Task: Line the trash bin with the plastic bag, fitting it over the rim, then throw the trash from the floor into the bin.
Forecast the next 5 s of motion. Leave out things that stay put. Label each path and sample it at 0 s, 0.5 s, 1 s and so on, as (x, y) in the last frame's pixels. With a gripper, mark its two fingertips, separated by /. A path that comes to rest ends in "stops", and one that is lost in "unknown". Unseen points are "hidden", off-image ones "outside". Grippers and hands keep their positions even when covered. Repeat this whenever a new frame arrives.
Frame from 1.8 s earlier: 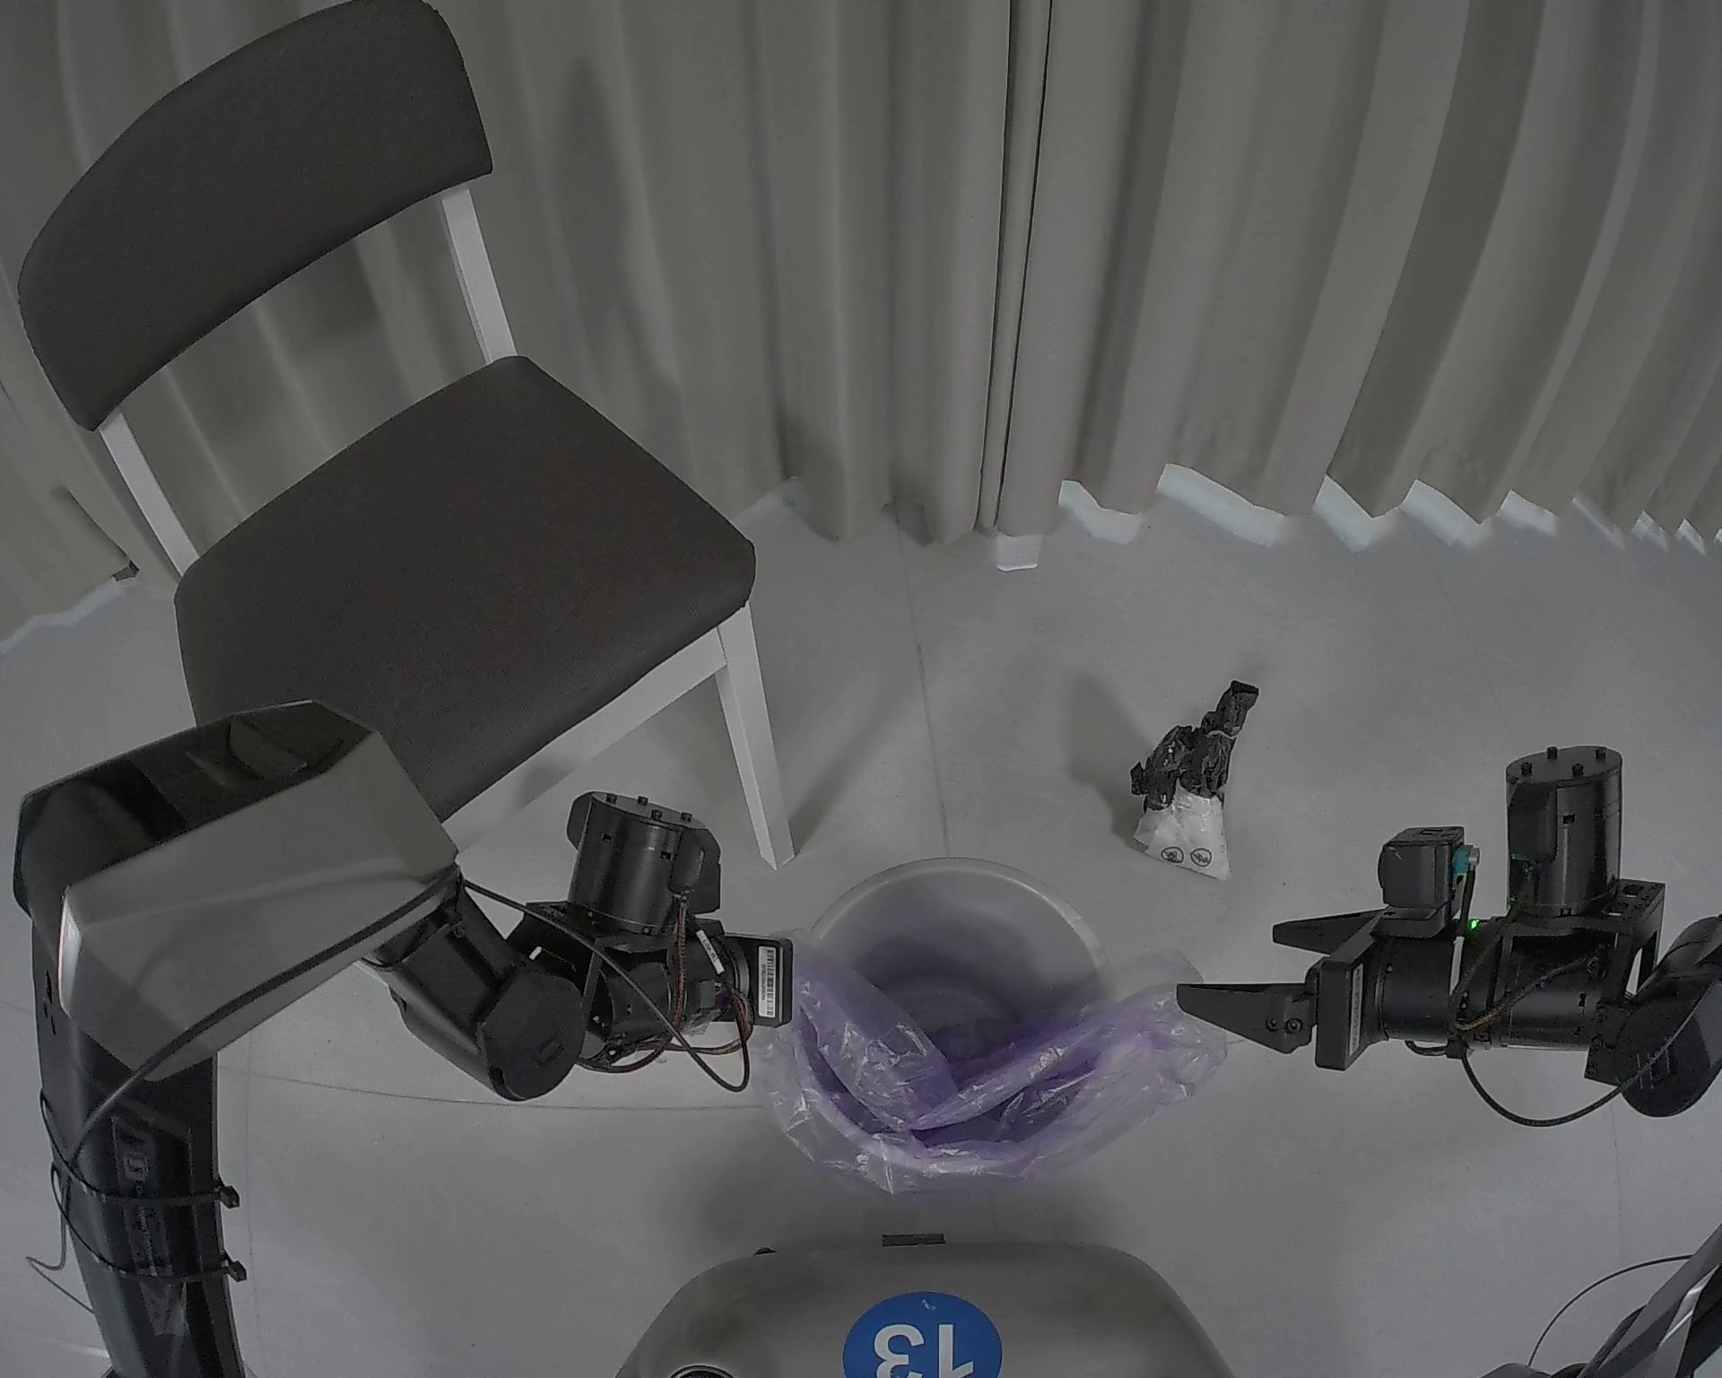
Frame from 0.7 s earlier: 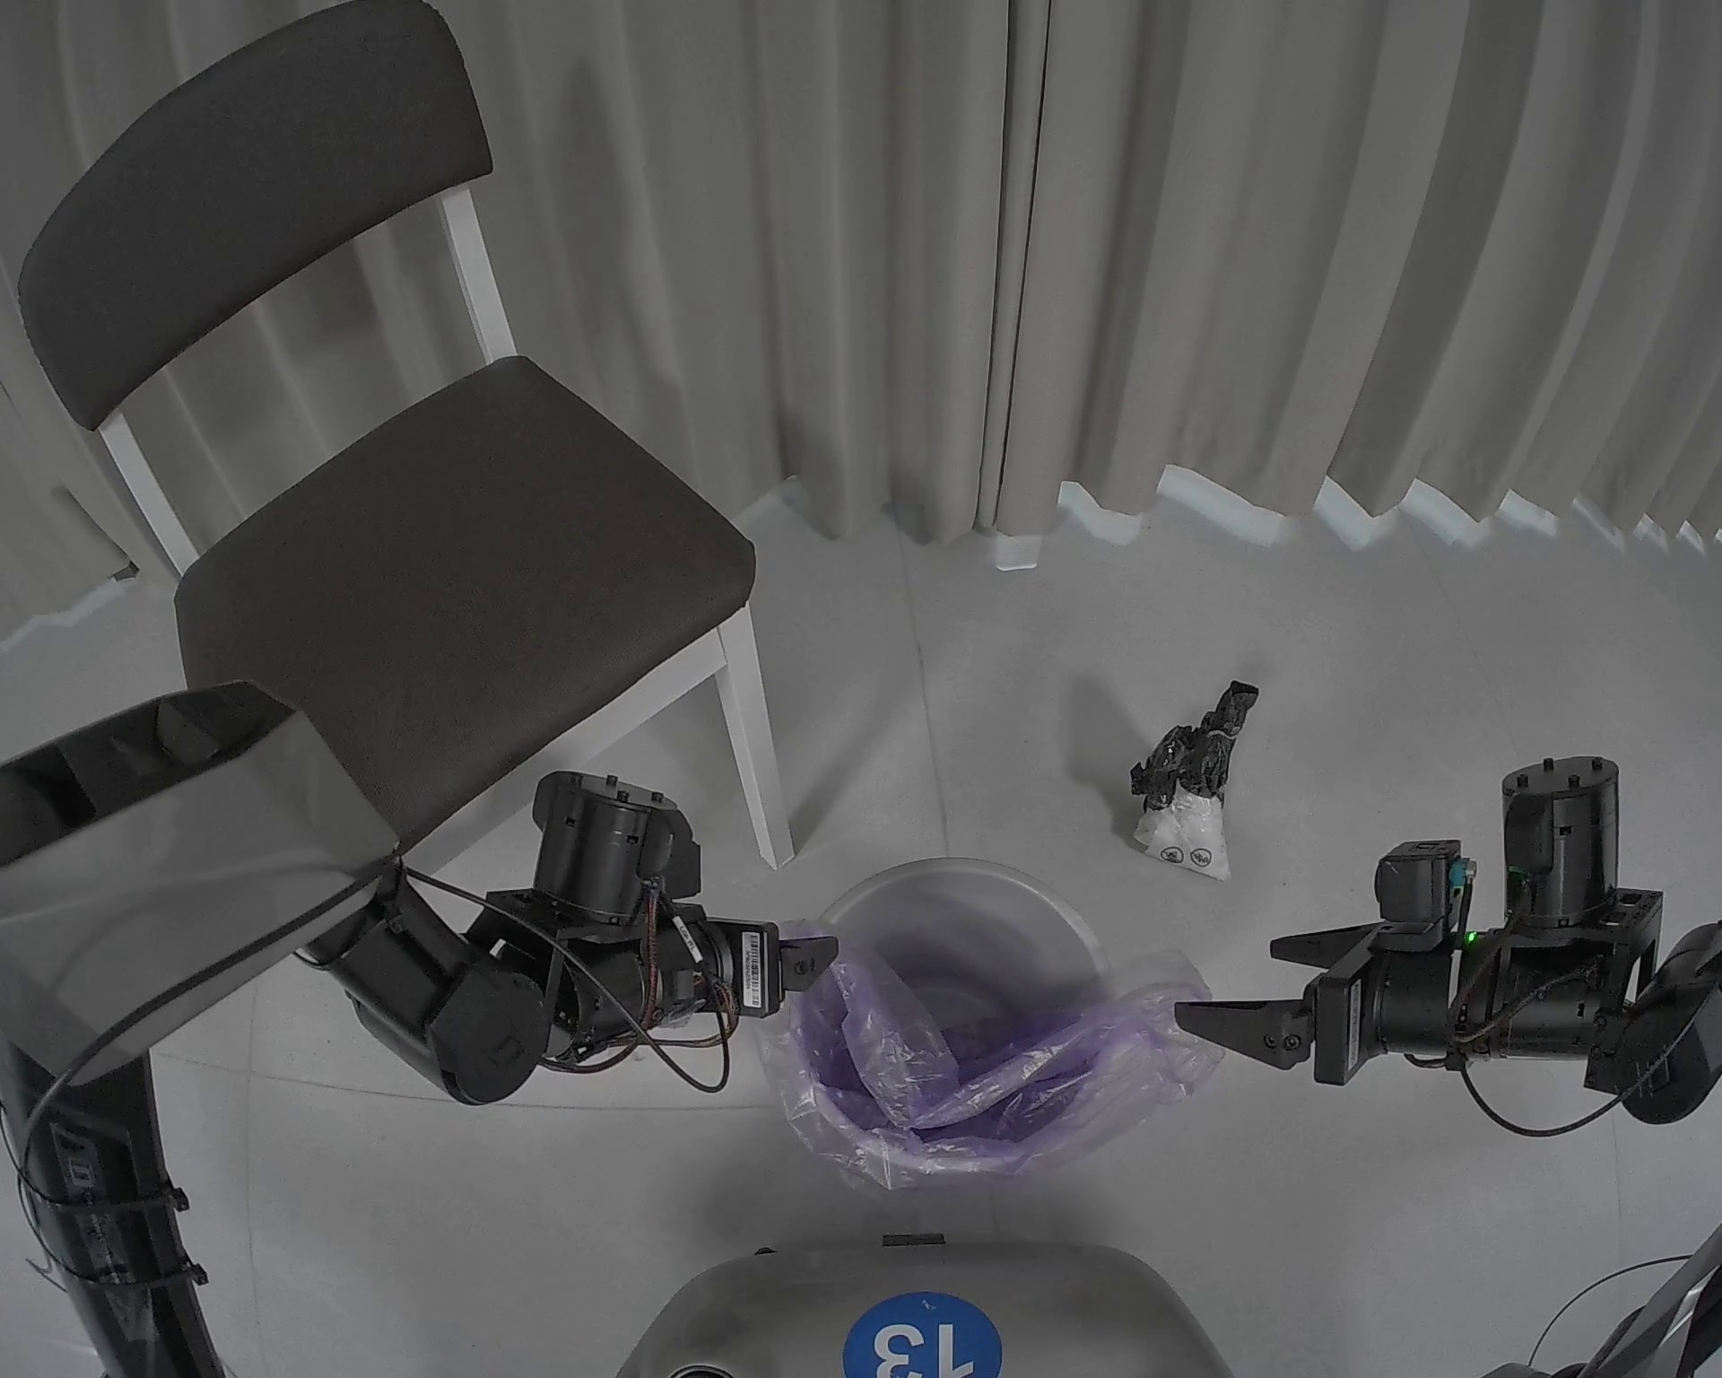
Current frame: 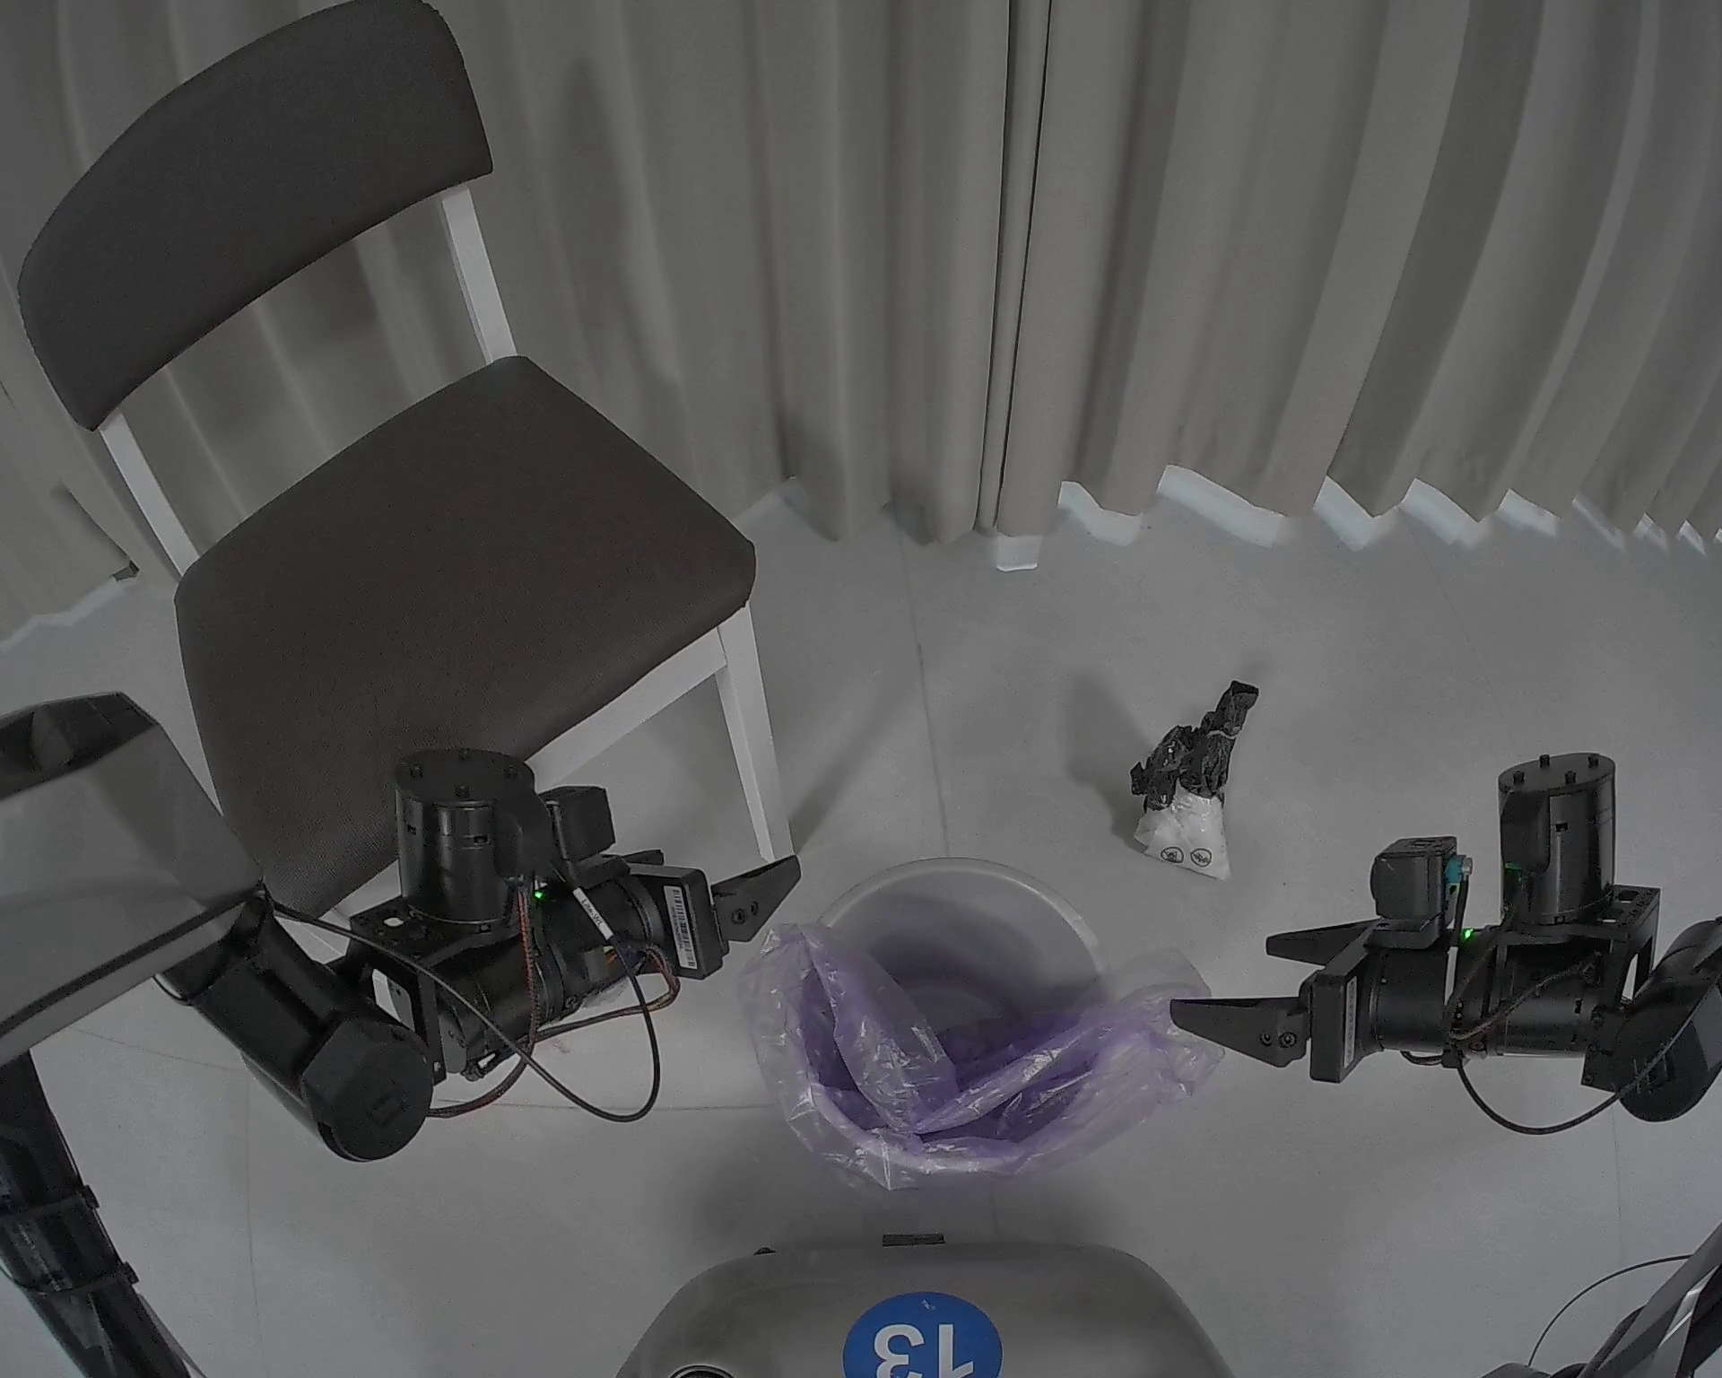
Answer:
purple plastic bag: (969, 1063) (972, 1021) (971, 990) (969, 985) (980, 1003) (987, 1020) (985, 1020) (982, 1020) (979, 1020) (983, 1014) (987, 1008)
robot's left gripper: (666, 865)/(796, 878) (679, 854)/(810, 875) (673, 870)/(810, 882) (676, 865)/(821, 875) (673, 853)/(825, 868) (674, 853)/(827, 869) (659, 824)/(814, 837) (641, 819)/(794, 828) (632, 811)/(785, 819) stops
robot's right gripper: (1175, 1016)/(1267, 957) (1170, 1011)/(1262, 955) (1161, 1016)/(1268, 959) (1076, 937)/(1181, 816) (1028, 983)/(1122, 848) (1044, 1031)/(1094, 872) (1068, 1016)/(1113, 868) (1056, 1028)/(1098, 893) (1046, 1049)/(1086, 920) (1042, 1011)/(1056, 968) (1065, 960)/(1067, 955)

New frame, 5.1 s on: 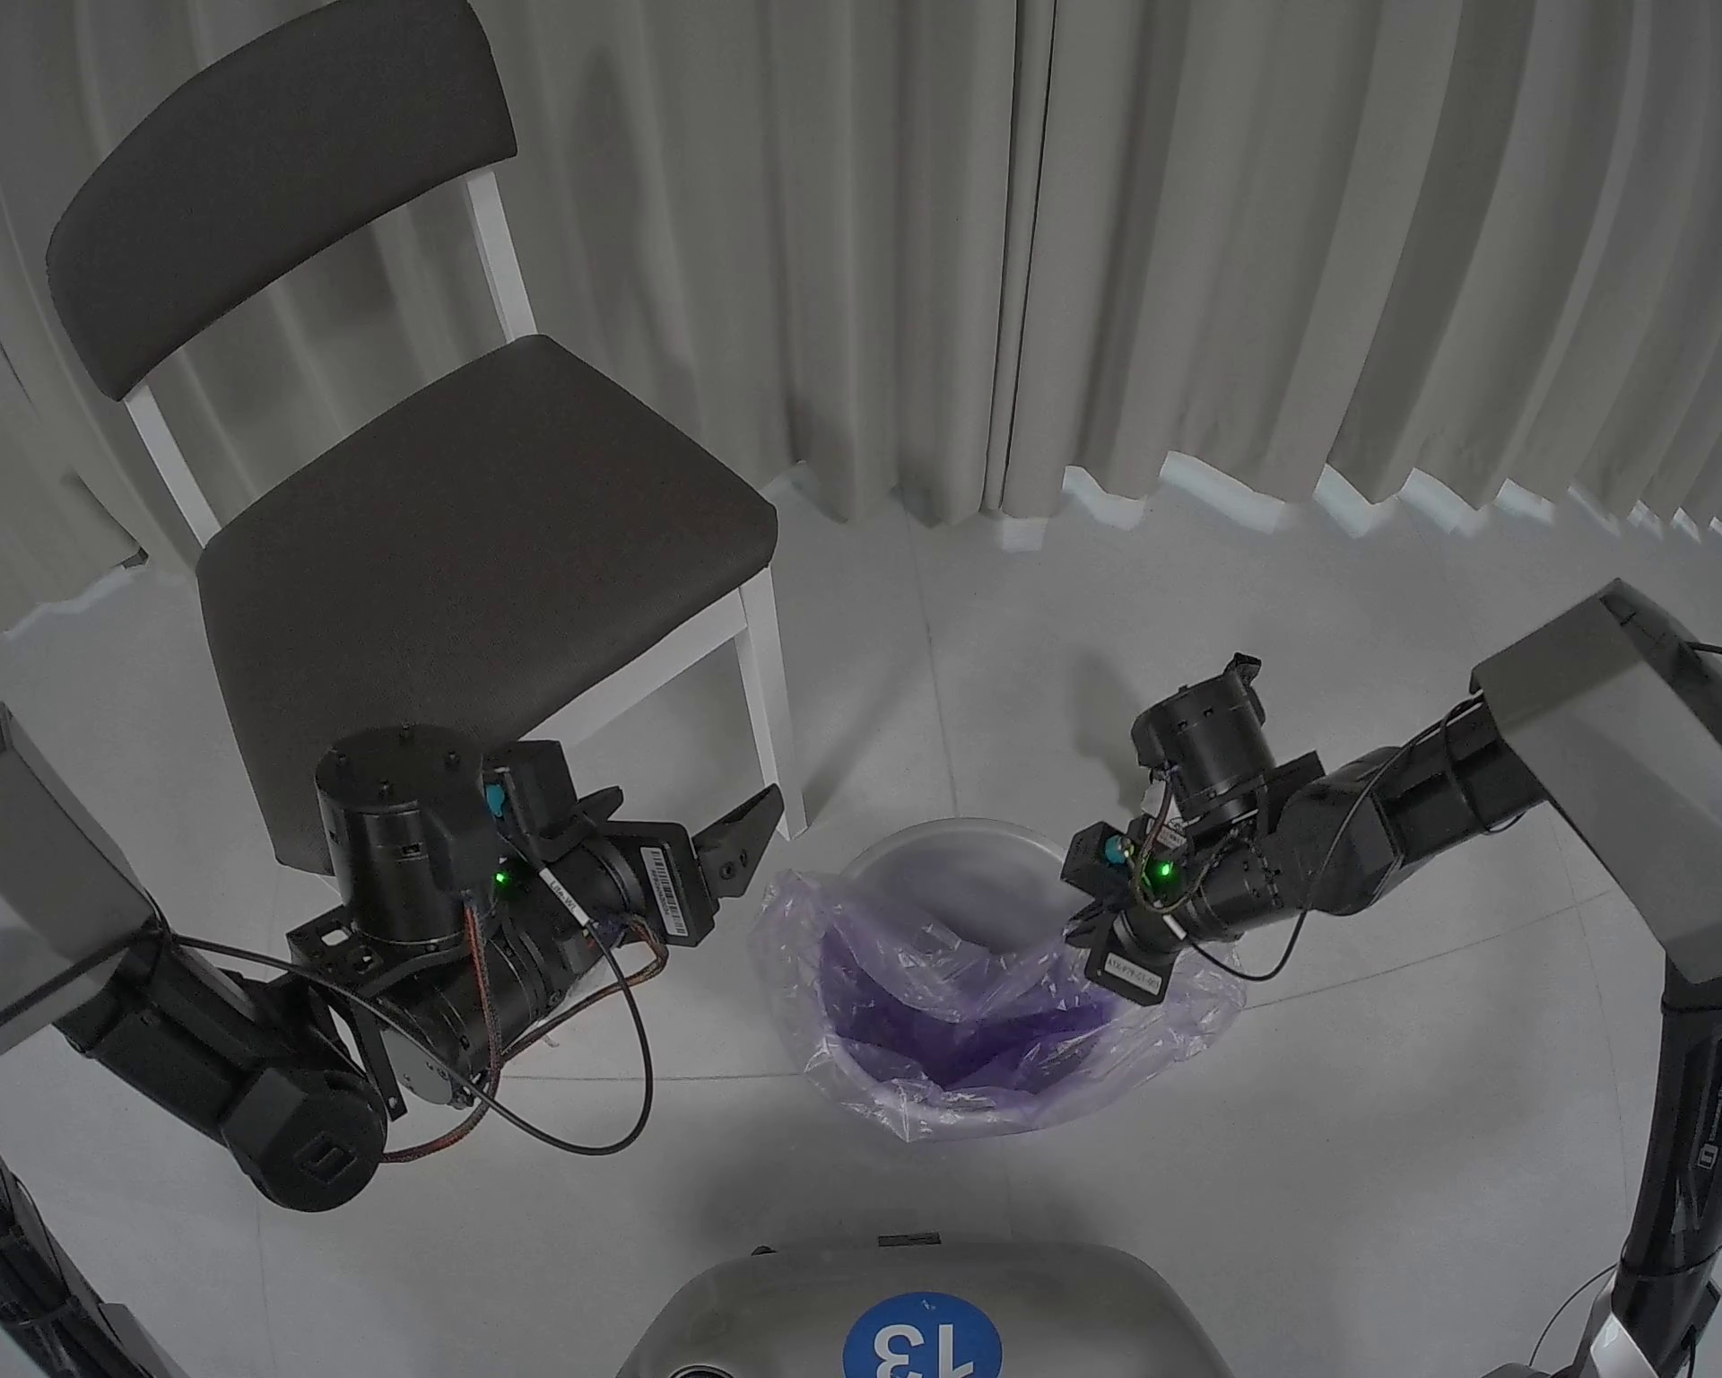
purple plastic bag: (987, 1007) (988, 991) (989, 976) (990, 961) (990, 968) (990, 974) (991, 992) (995, 1033) stops
robot's left gripper: (624, 802)/(776, 808) (610, 797)/(762, 802) (611, 802)/(762, 810) (614, 783)/(767, 791) (624, 796)/(776, 809) (631, 774)/(782, 790) (639, 775)/(790, 794) (698, 899)/(846, 928) (722, 851)/(865, 887) (724, 844)/(858, 891) (725, 856)/(860, 905)
robot's right gripper: (1077, 935)/(1078, 929) (1137, 771)/(1139, 766) (1147, 713)/(1155, 700) (1130, 758)/(1196, 646) (1144, 839)/(1209, 736) (1150, 851)/(1214, 752) (1247, 872)/(1316, 770) (1269, 879)/(1363, 819) (1226, 909)/(1326, 863) (1187, 983)/(1283, 928) (1213, 977)/(1233, 966)

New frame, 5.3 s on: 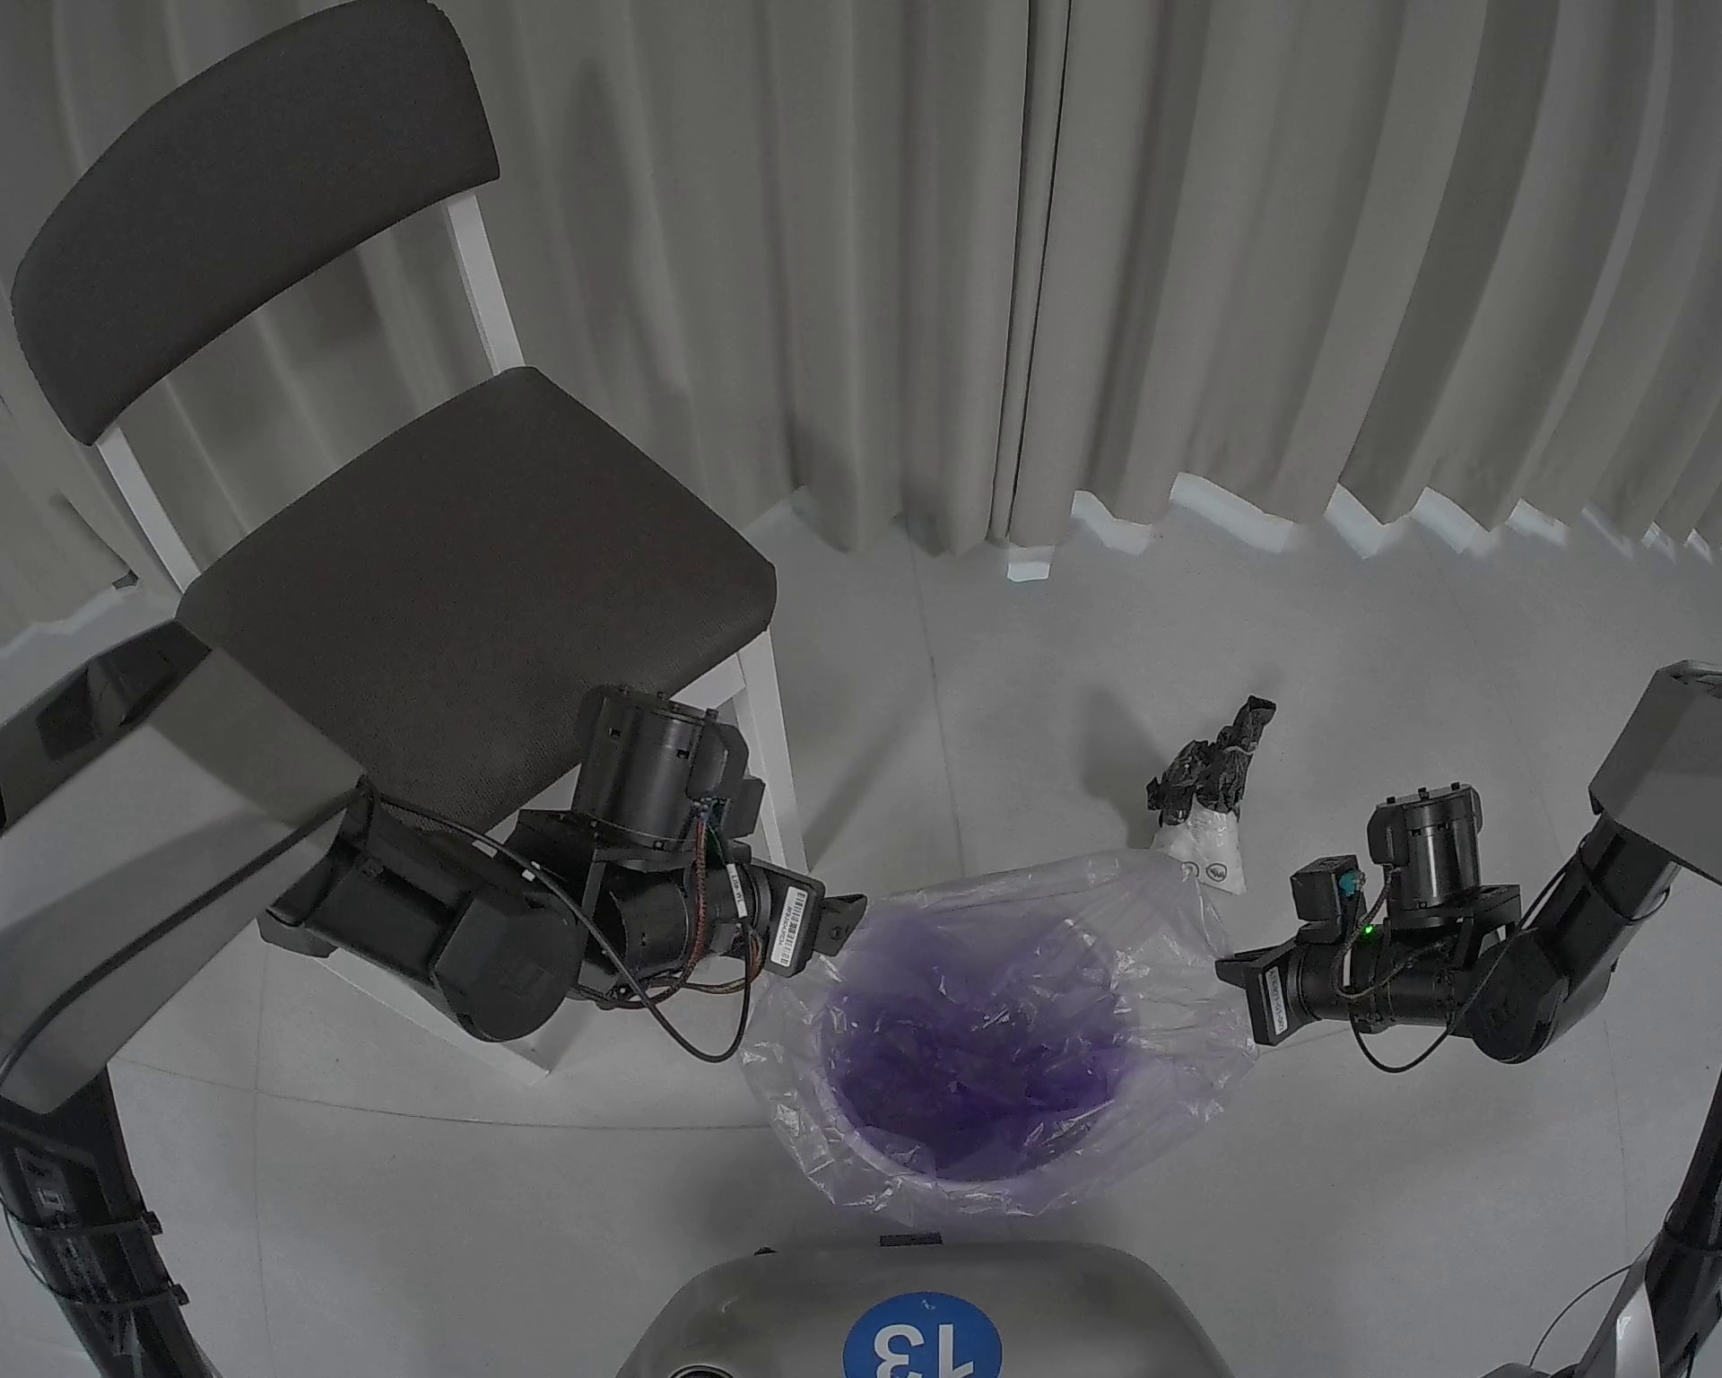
robot's left gripper: (722, 861)/(856, 913) (718, 891)/(847, 960) (742, 927)/(866, 999) (809, 950)/(815, 954) (812, 906)/(818, 909) (798, 912)/(804, 914) (796, 913)/(802, 916) (794, 922)/(800, 925) (788, 947)/(794, 950) (787, 897)/(792, 899) (791, 869)/(796, 871)
robot's right gripper: (1219, 975)/(1223, 973) (1219, 979)/(1223, 977) (1215, 981)/(1220, 979) (1217, 982)/(1221, 979) (1195, 959)/(1199, 957) (1184, 987)/(1188, 985) (1178, 1002)/(1183, 999) (1177, 1019)/(1181, 1017) (1178, 1037)/(1183, 1035) (1191, 1005)/(1196, 1003) (1189, 998)/(1193, 996)

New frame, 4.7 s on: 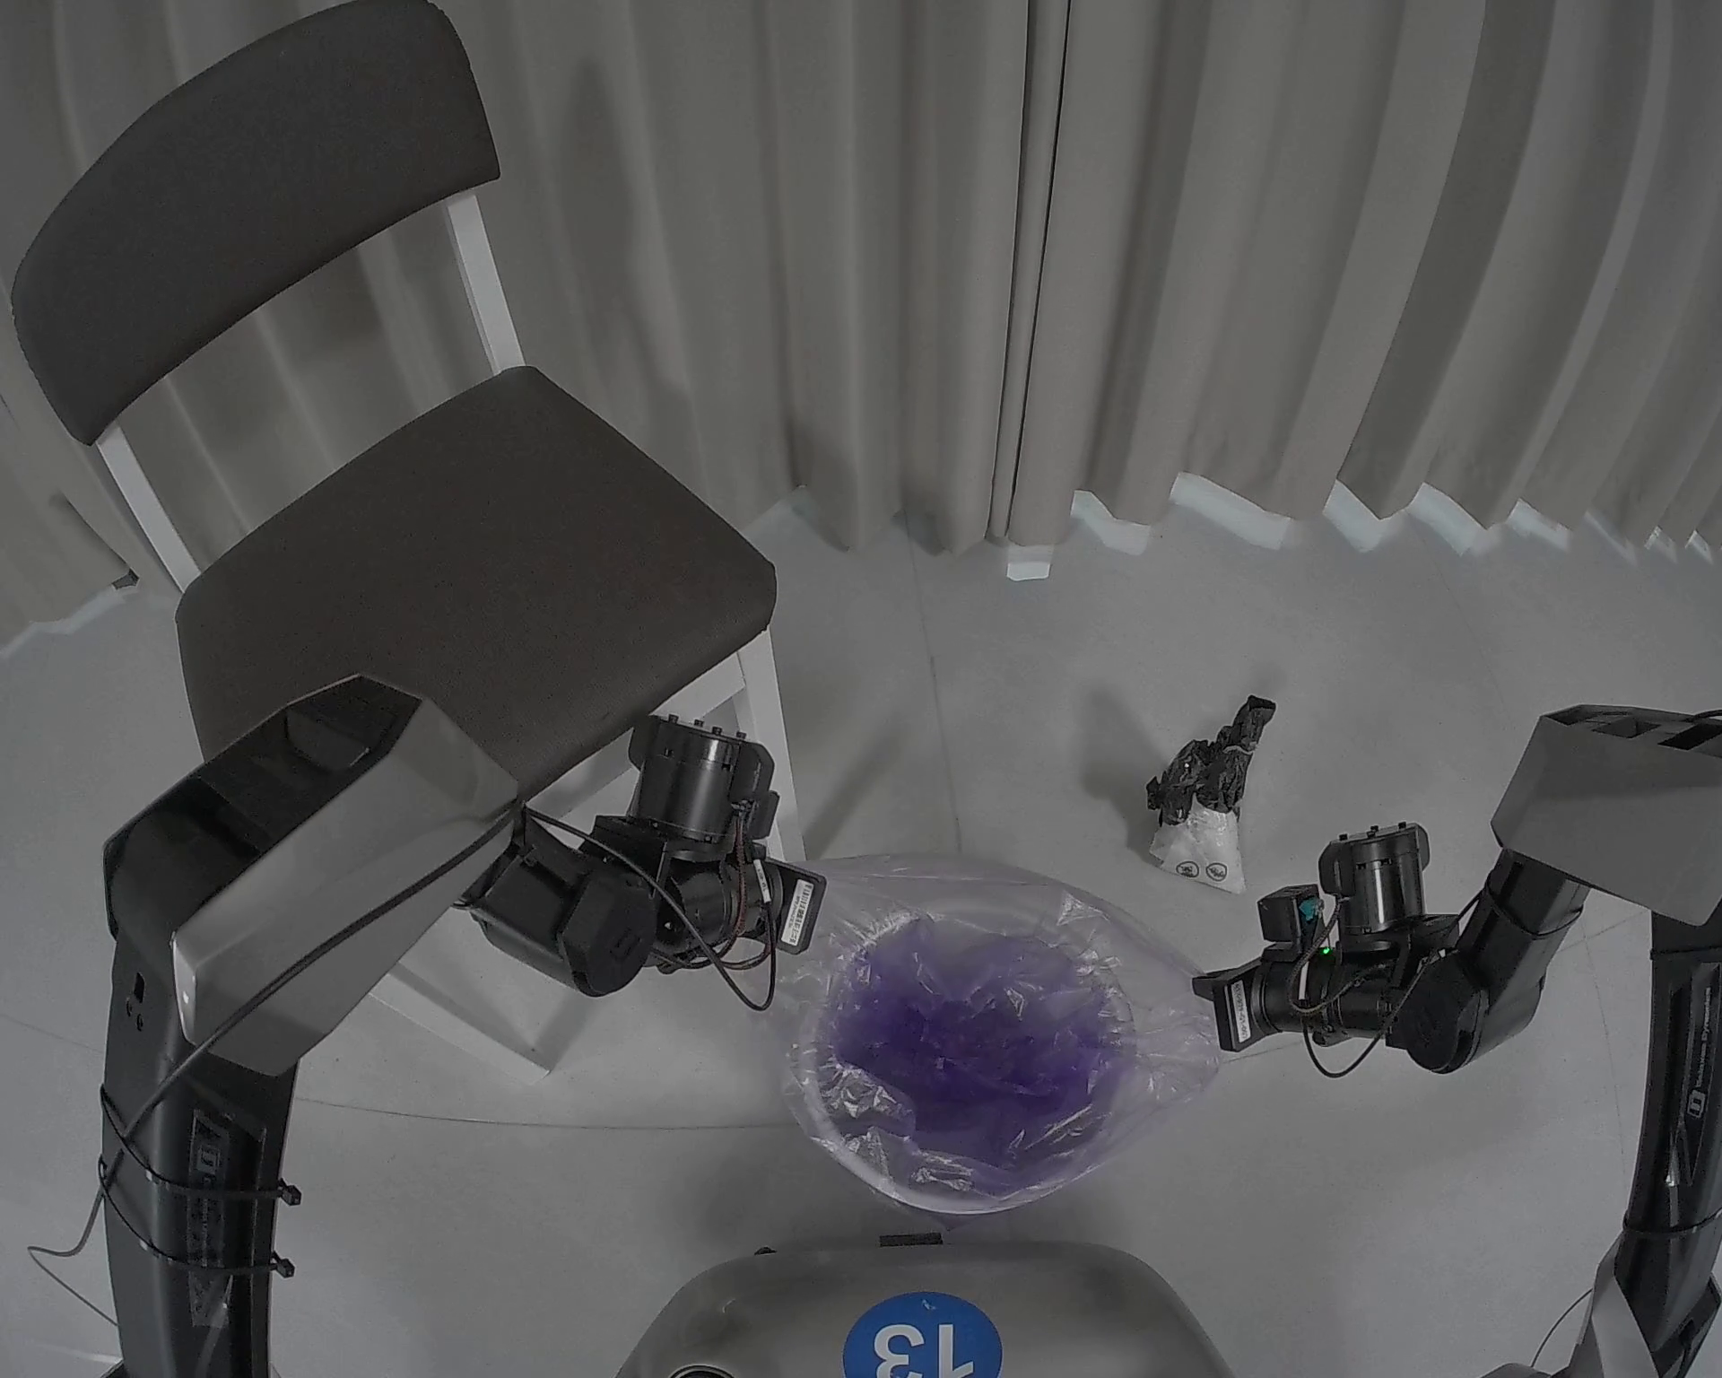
purple plastic bag: (982, 1031) (979, 1043) (976, 1055) (972, 1061) stops
robot's left gripper: (783, 879)/(789, 881) (796, 882)/(802, 884) (778, 945)/(784, 947) (767, 939)/(773, 941) (765, 939)/(771, 941) (696, 938)/(816, 975) (647, 966)/(766, 1006) (688, 962)/(796, 1010) (684, 956)/(791, 1000) (647, 920)/(761, 964) (633, 909)/(751, 955)
robot's right gripper: (1195, 991)/(1199, 989) (1184, 1012)/(1188, 1010) (1180, 1043)/(1184, 1041) (1177, 1050)/(1191, 1043) (1149, 1059)/(1237, 1010) (1188, 997)/(1278, 951) (1202, 973)/(1293, 928) (1205, 974)/(1297, 927) (1203, 982)/(1294, 933) (1182, 1041)/(1272, 979) (1159, 1104)/(1243, 1040)

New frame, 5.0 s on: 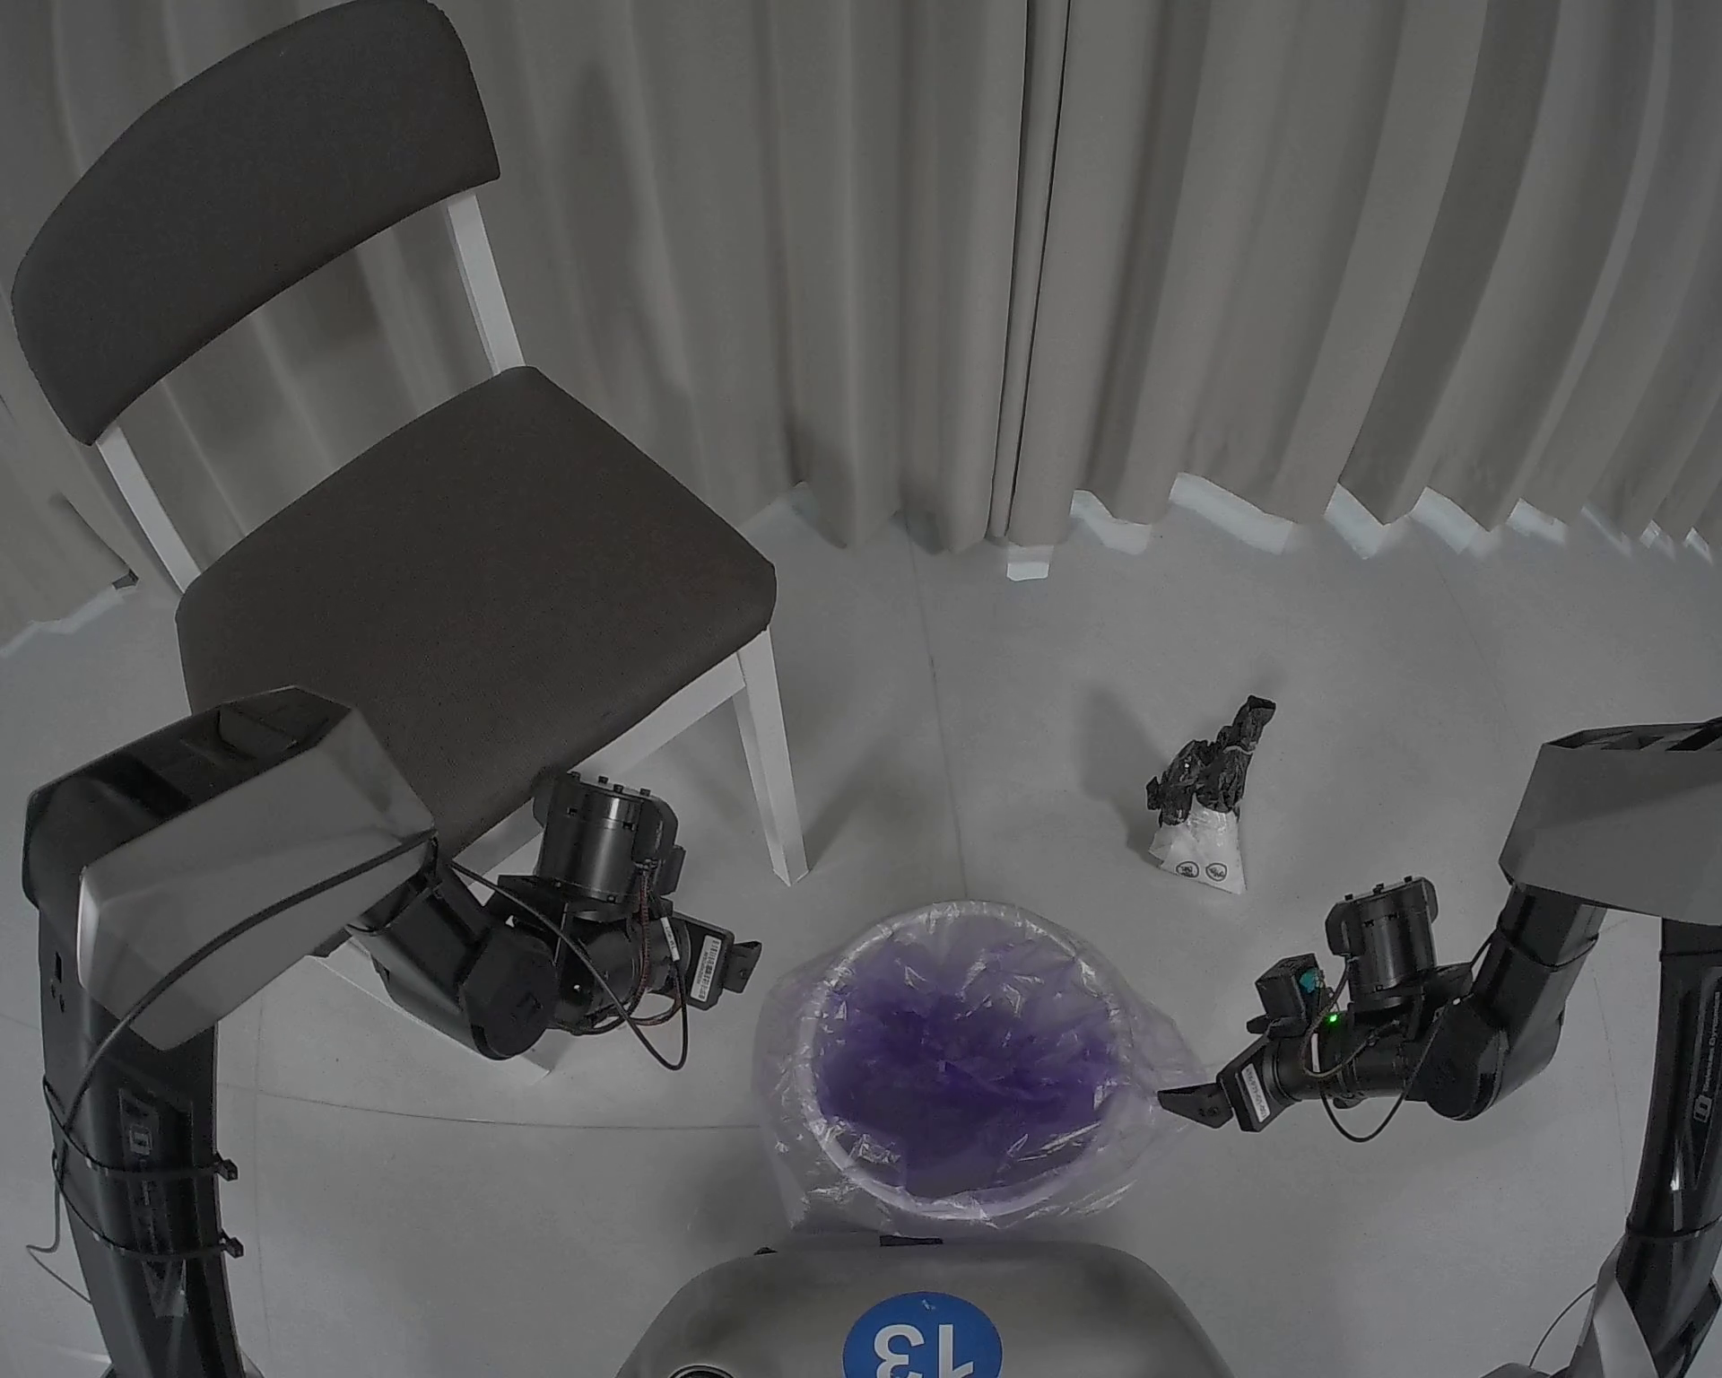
purple plastic bag: (969, 1071) (963, 1071) (958, 1066) (958, 1068) (960, 1071) (961, 1071) (959, 1071) (958, 1071) (957, 1050) (956, 1028) (955, 1007)
robot's left gripper: (634, 910)/(752, 956) (617, 871)/(741, 915) (607, 855)/(735, 900) (603, 858)/(734, 900) (590, 854)/(723, 893) (577, 863)/(712, 899) (561, 868)/(697, 904) (552, 871)/(689, 905) (547, 875)/(684, 911) (553, 859)/(695, 886) (559, 798)/(707, 811)
robot's right gripper: (1161, 1102)/(1246, 1038) (1140, 1092)/(1220, 1032) (1117, 1004)/(1198, 950) (1121, 1008)/(1202, 955) (1163, 1009)/(1245, 958) (1156, 913)/(1243, 896) (1088, 939)/(1177, 932) (1046, 919)/(1137, 917) (1078, 839)/(1168, 847) (1152, 852)/(1242, 859) (1172, 931)/(1263, 913)

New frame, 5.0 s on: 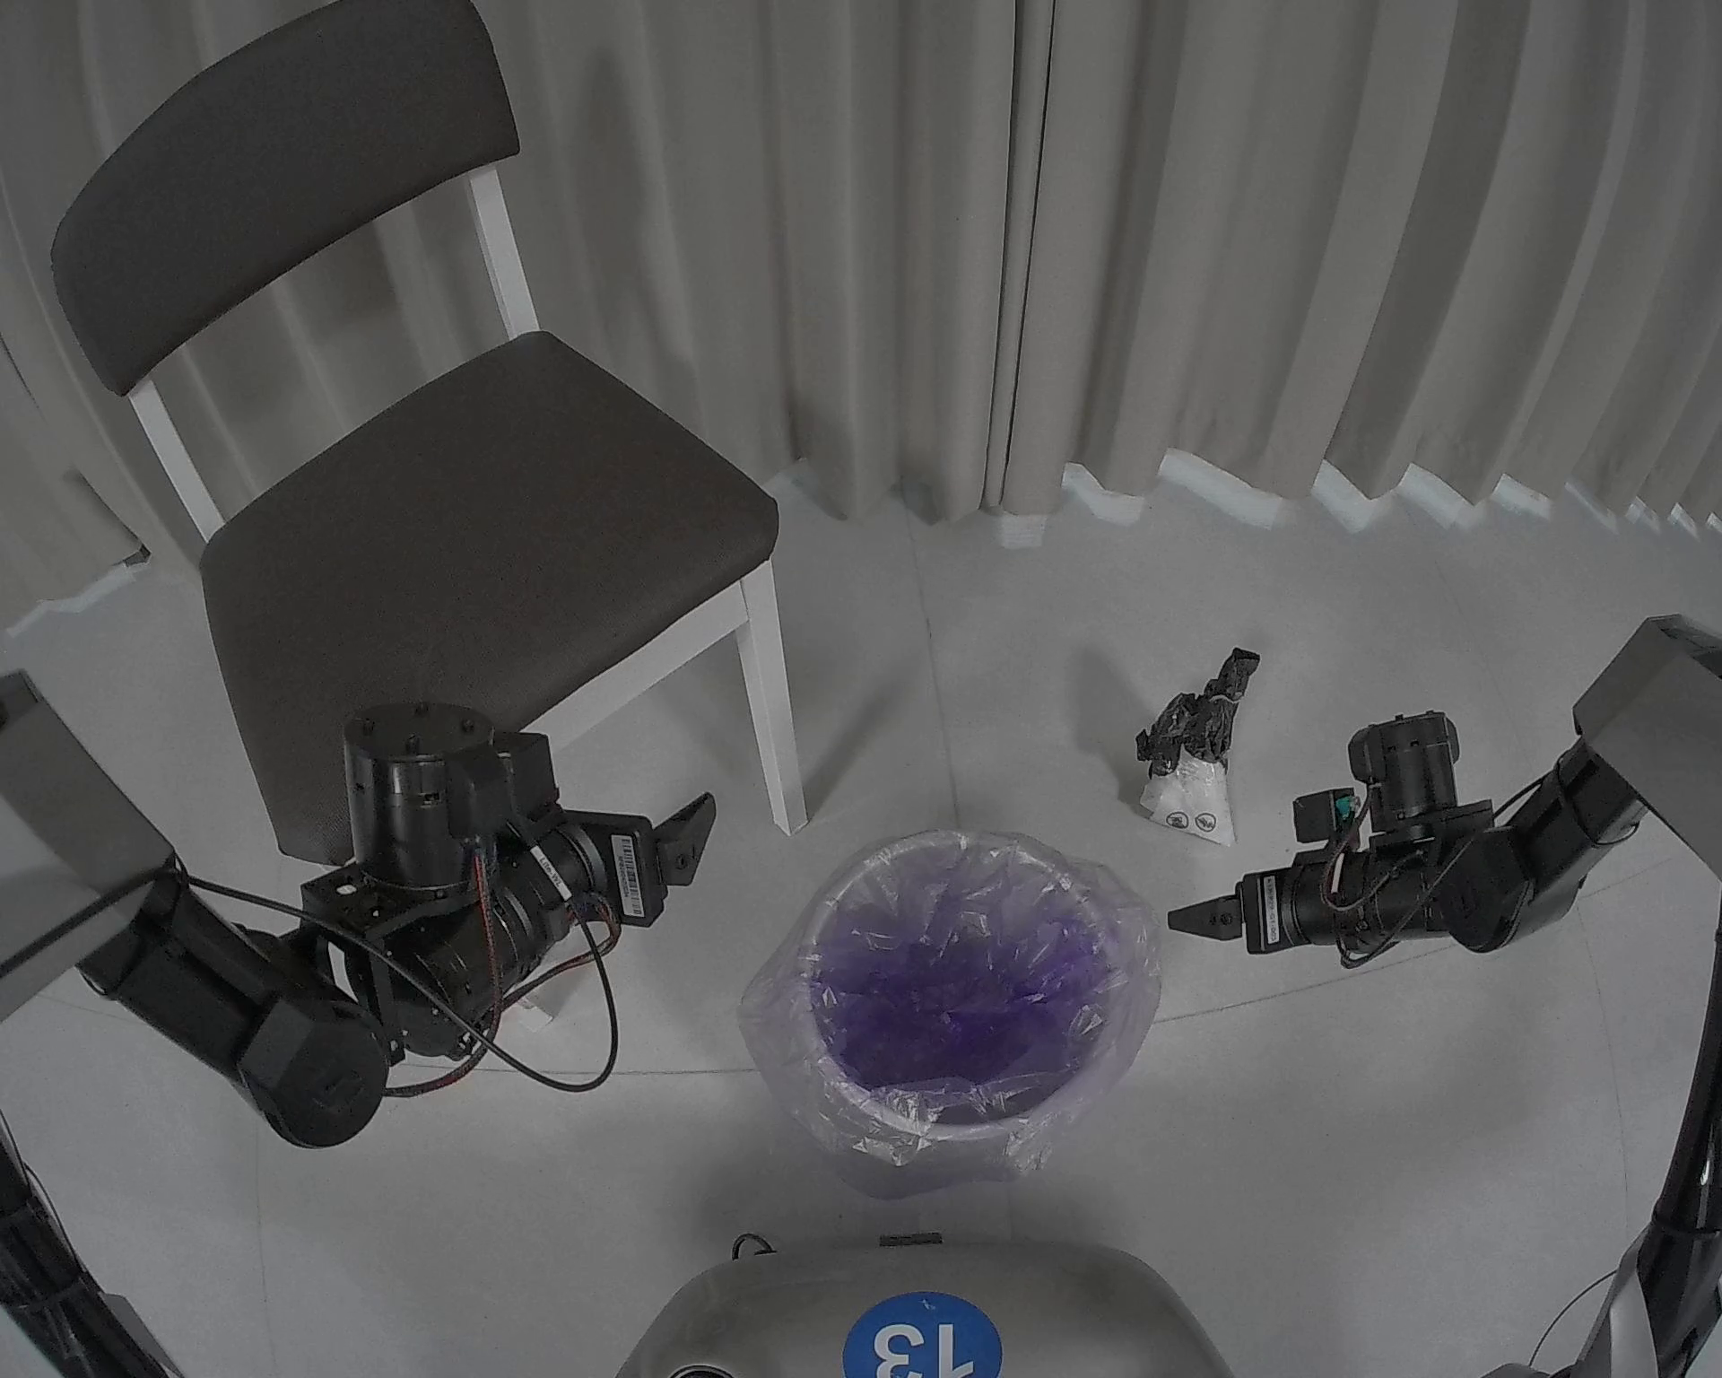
robot's left gripper: (559, 798)/(707, 811) (545, 807)/(695, 820) (531, 793)/(683, 805) (524, 789)/(678, 800) (521, 786)/(674, 797) (516, 774)/(673, 784) (549, 819)/(704, 834) (659, 957)/(787, 976) (654, 1006)/(767, 1021) (683, 1024)/(795, 1043) (687, 957)/(799, 969)
robot's right gripper: (1172, 931)/(1263, 913) (1145, 1011)/(1230, 977) (1105, 928)/(1188, 899) (1102, 1085)/(1188, 1070) (1138, 991)/(1223, 992) (1156, 768)/(1241, 770) (1210, 793)/(1297, 791) (1233, 787)/(1323, 785) (1265, 724)/(1355, 727) stops

